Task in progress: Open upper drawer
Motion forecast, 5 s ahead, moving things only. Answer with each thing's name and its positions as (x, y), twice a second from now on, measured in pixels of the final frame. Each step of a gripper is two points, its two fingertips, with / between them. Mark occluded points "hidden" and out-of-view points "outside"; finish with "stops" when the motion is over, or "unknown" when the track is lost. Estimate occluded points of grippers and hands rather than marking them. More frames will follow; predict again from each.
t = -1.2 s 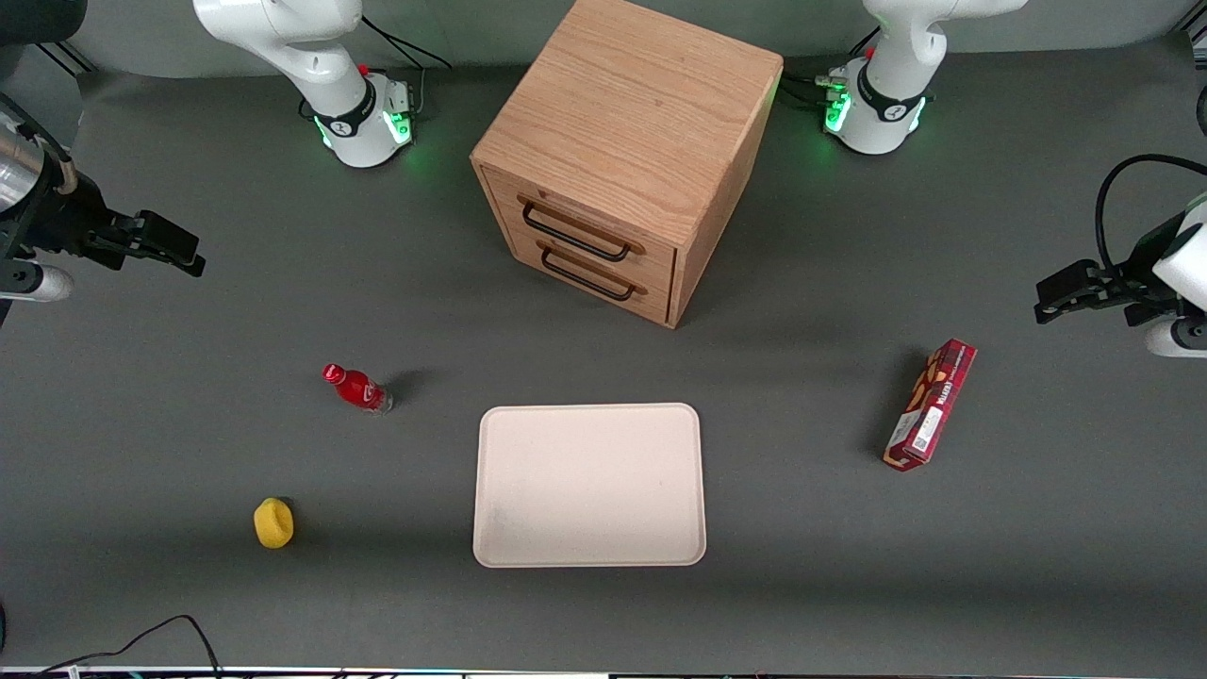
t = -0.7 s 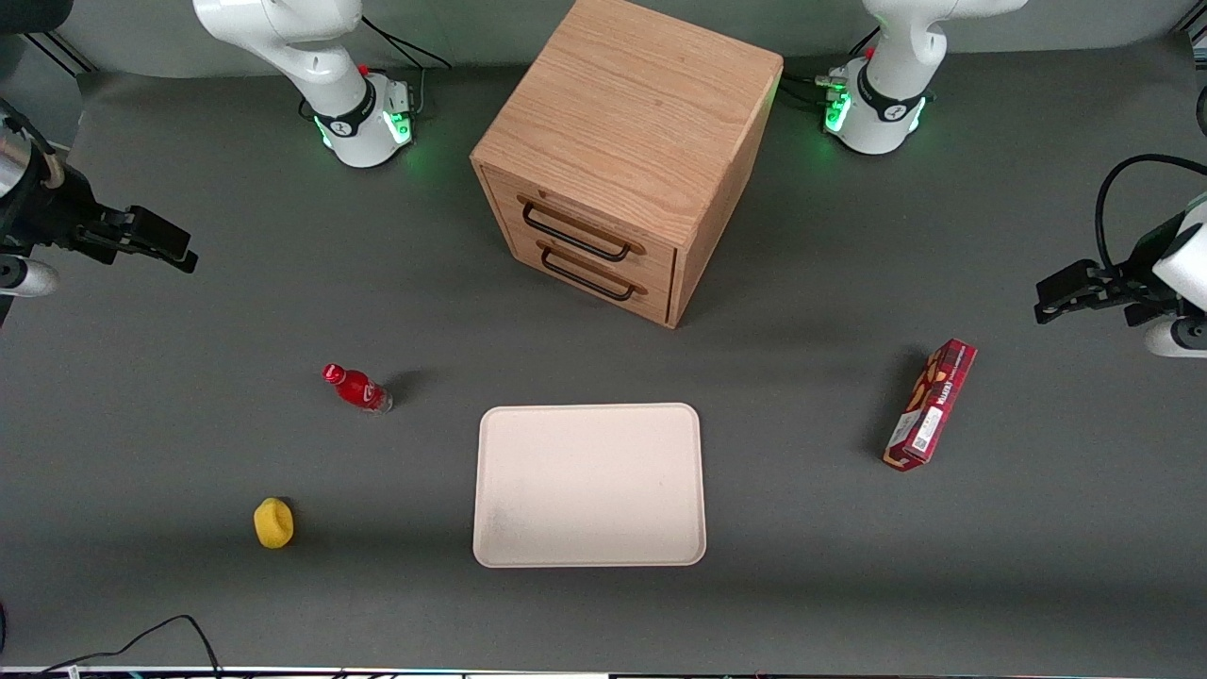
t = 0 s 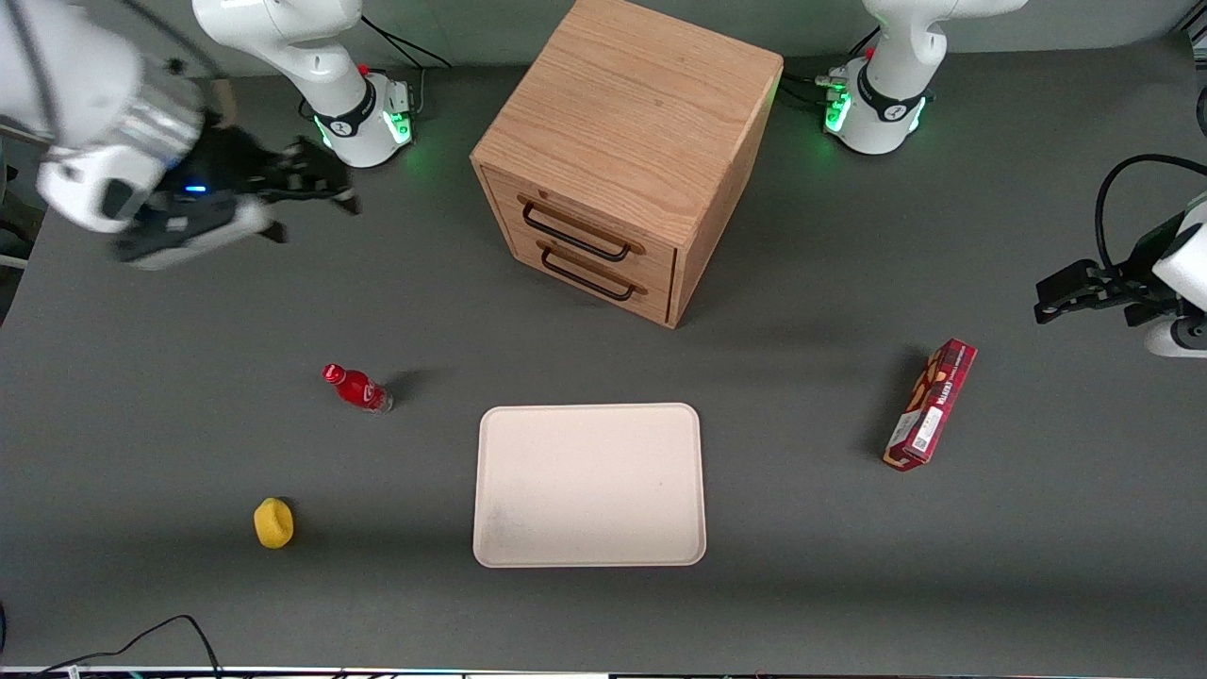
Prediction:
upper wooden drawer: (607, 174) (607, 174) (607, 174) (607, 174) (607, 174) (605, 179) (594, 200) (576, 234) (559, 268) (546, 287) (536, 301)
left gripper: (356, 208)/(339, 166) (473, 159)/(455, 139) (558, 203)/(539, 188) (569, 223)/(550, 210) (571, 232)/(554, 220) (571, 240)/(558, 230) (559, 265)/(547, 256) (536, 304)/(523, 295) (513, 344)/(500, 334) (485, 359)/(468, 348) (456, 366)/(434, 354)

